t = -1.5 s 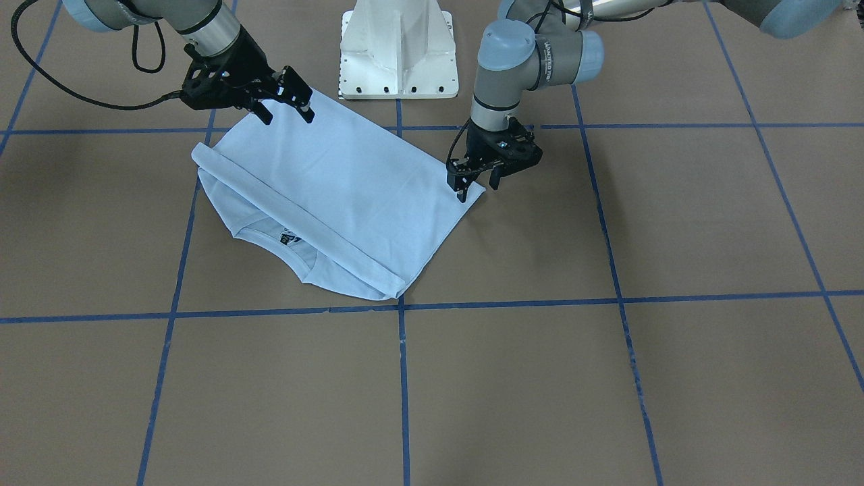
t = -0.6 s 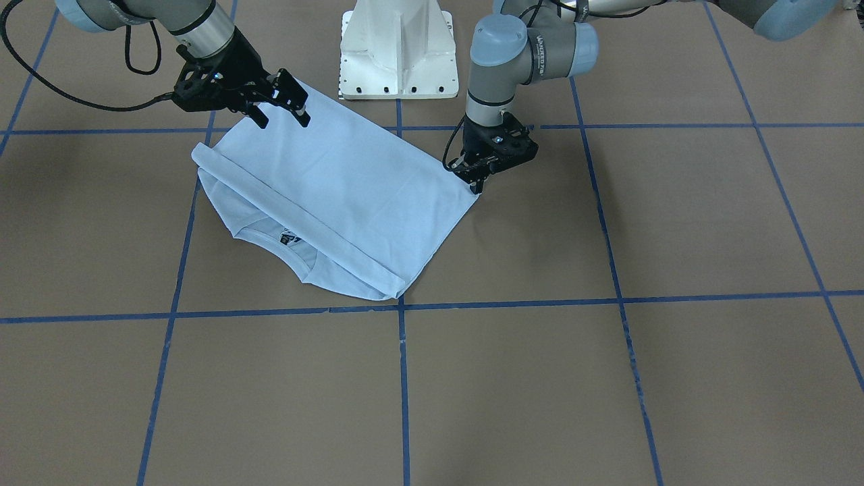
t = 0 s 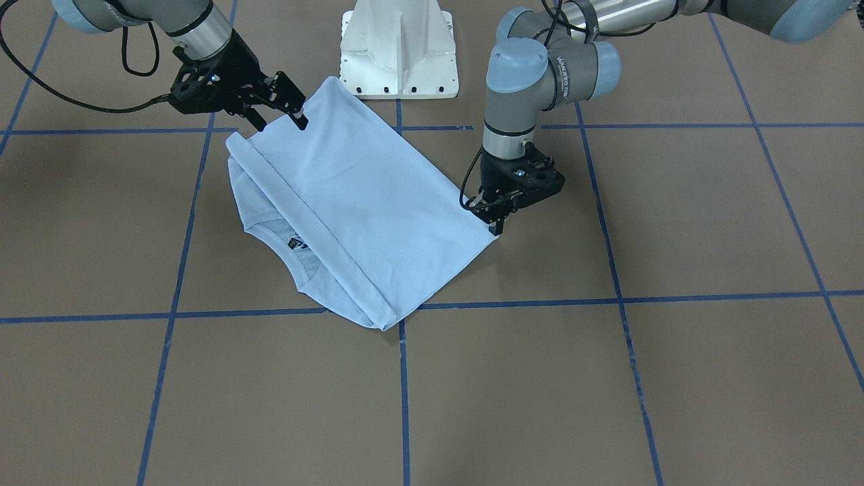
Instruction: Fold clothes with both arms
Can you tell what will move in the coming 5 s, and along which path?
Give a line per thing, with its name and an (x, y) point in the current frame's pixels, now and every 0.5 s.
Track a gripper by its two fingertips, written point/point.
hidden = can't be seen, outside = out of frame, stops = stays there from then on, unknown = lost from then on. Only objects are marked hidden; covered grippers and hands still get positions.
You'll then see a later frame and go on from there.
light blue T-shirt: (354, 211) (366, 238) (379, 266) (384, 274) stops
robot's left gripper: (495, 234)/(494, 234) (499, 301)/(499, 301) (489, 370)/(488, 370) (476, 392)/(475, 392) (501, 398)/(466, 400) (520, 372)/(465, 369) (541, 319)/(484, 312) (543, 312)/(486, 305) stops
robot's right gripper: (304, 128)/(266, 129) (301, 138)/(263, 138) (298, 146)/(260, 145) (302, 150)/(263, 150) (302, 158)/(262, 157) (325, 173)/(279, 169) (345, 185)/(299, 184) (354, 170)/(310, 171) (351, 166)/(308, 167) (343, 167)/(300, 167) (338, 171)/(294, 171)

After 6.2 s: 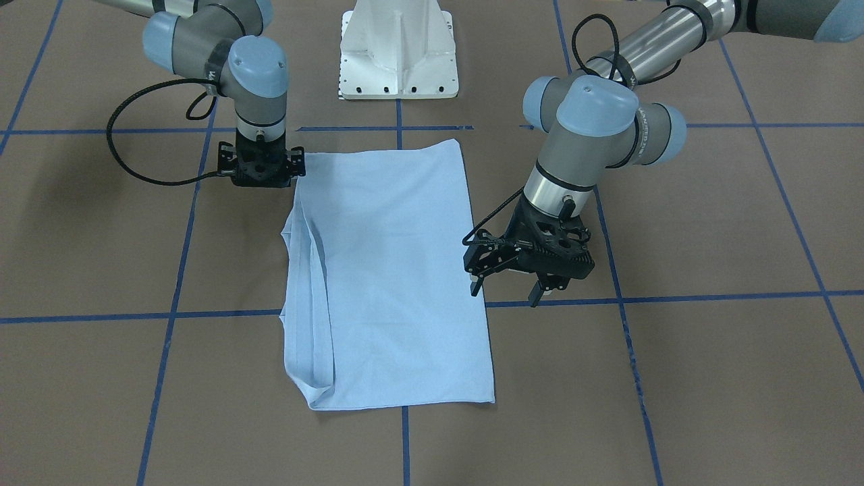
robot's left gripper: (529, 305)/(475, 295) (530, 305)/(476, 295) (531, 305)/(477, 294) (529, 304)/(475, 293) (528, 304)/(474, 293) (527, 304)/(473, 292) (526, 304)/(472, 292) (525, 304)/(471, 292) (525, 305)/(471, 293) (520, 297)/(467, 286) (501, 236)/(456, 235)
robot's right gripper: (288, 184)/(241, 182) (285, 187)/(236, 187) (314, 227)/(264, 229) (331, 269)/(282, 273) (329, 277)/(280, 280) (324, 278)/(276, 280) (321, 279)/(272, 282) (312, 283)/(262, 285) (297, 291)/(246, 293) (303, 289)/(251, 292) (285, 246)/(232, 250)

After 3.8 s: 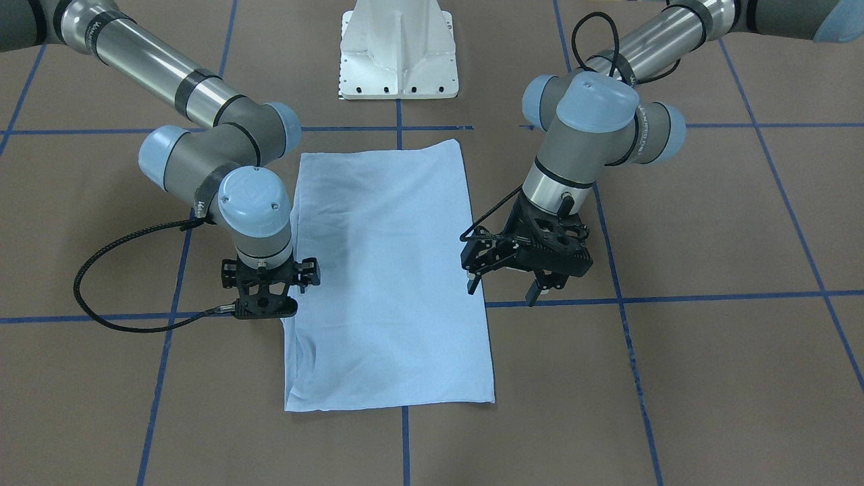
robot's left gripper: (526, 305)/(471, 293) (524, 304)/(470, 293) (510, 270)/(461, 264) (483, 202)/(442, 210) (469, 158)/(436, 173) (472, 141)/(443, 159) (471, 140)/(442, 158) (468, 141)/(442, 157) (466, 143)/(441, 158) (462, 146)/(441, 159) (452, 154)/(451, 155)
robot's right gripper: (302, 288)/(252, 289) (299, 292)/(248, 294) (295, 273)/(242, 277) (283, 216)/(230, 218) (281, 177)/(231, 178) (288, 168)/(239, 168) stops

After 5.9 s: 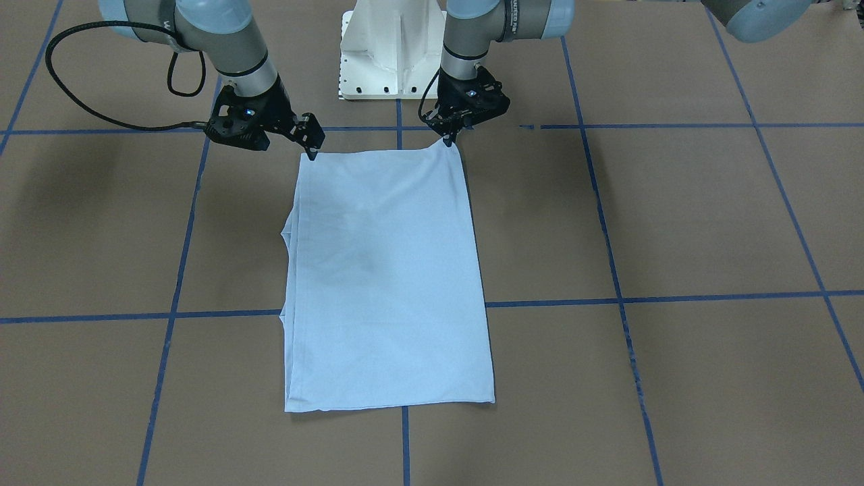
robot's right gripper: (312, 157)/(268, 149) (326, 152)/(289, 135) (326, 159)/(292, 141) (324, 166)/(287, 150) (325, 170)/(287, 156) (328, 176)/(289, 164) (335, 179)/(296, 168) (333, 180)/(295, 168) (332, 181)/(293, 169) stops

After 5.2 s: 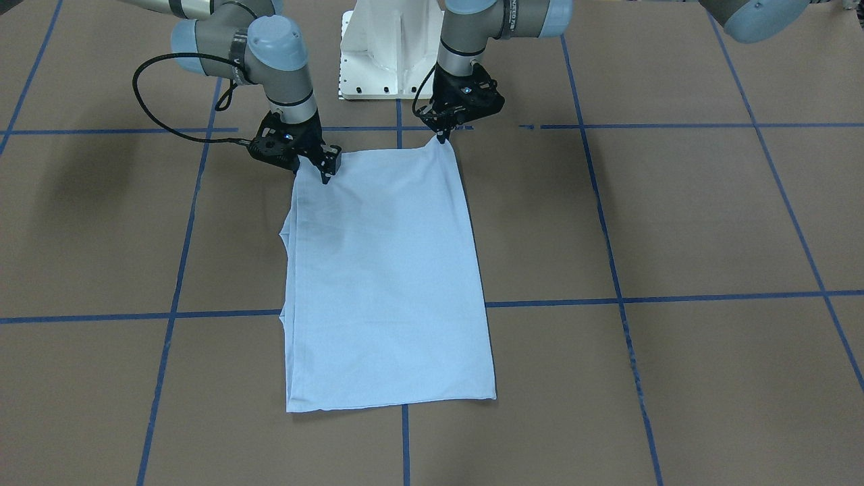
light blue T-shirt: (383, 278) (381, 276) (381, 264) (384, 245) (388, 224) (391, 208) (391, 221) (391, 237) (390, 253) (390, 270) (389, 286)
robot's left gripper: (442, 144)/(441, 144) (442, 144)/(441, 144) (441, 143)/(440, 144) (440, 134)/(439, 134) (441, 91)/(440, 91) (446, 71)/(445, 71) (450, 137)/(449, 137) (456, 183)/(455, 184) (454, 198)/(453, 198) (467, 266)/(466, 266) (512, 311)/(487, 319)
robot's right gripper: (326, 181)/(299, 172) (319, 180)/(307, 176) (317, 181)/(315, 180) (324, 169)/(323, 169) (339, 123)/(338, 122) (338, 106)/(336, 106) (333, 158)/(331, 158) (327, 208)/(326, 208) (330, 238)/(329, 238) (329, 286)/(326, 285) (331, 337)/(298, 316)

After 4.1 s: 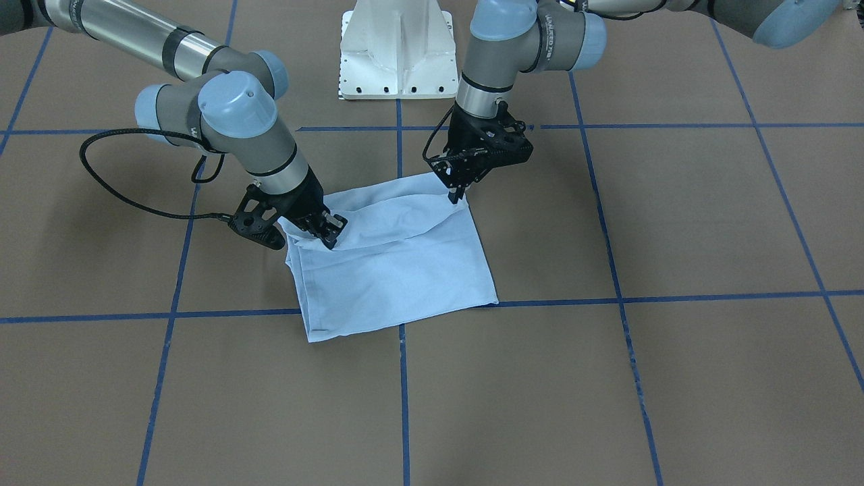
light blue T-shirt: (390, 255) (389, 272) (389, 288) stops
robot's left gripper: (454, 201)/(454, 202) (471, 276)/(470, 276) (515, 310)/(486, 319) (539, 302)/(490, 308) (621, 305)/(567, 303) (796, 328)/(731, 317) outside outside outside outside outside
robot's right gripper: (331, 243)/(330, 242) (329, 294)/(323, 291) (331, 340)/(296, 317) (337, 339)/(296, 313) (314, 340)/(266, 321) (125, 384)/(62, 379) outside outside outside outside outside

